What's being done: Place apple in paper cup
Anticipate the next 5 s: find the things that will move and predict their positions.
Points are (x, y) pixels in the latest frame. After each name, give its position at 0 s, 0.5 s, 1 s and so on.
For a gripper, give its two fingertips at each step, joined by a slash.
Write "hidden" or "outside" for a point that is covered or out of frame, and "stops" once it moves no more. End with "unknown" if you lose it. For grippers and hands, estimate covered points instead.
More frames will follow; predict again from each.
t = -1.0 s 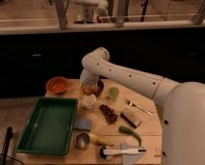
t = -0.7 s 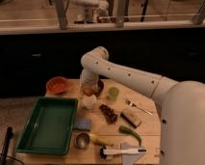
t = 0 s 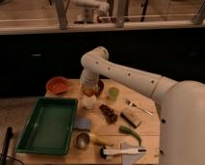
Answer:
red-yellow apple: (90, 91) (89, 92) (86, 93) (90, 101) stops
robot's right gripper: (87, 93)/(84, 93) (93, 95)/(78, 95) (96, 95)/(75, 95) stops

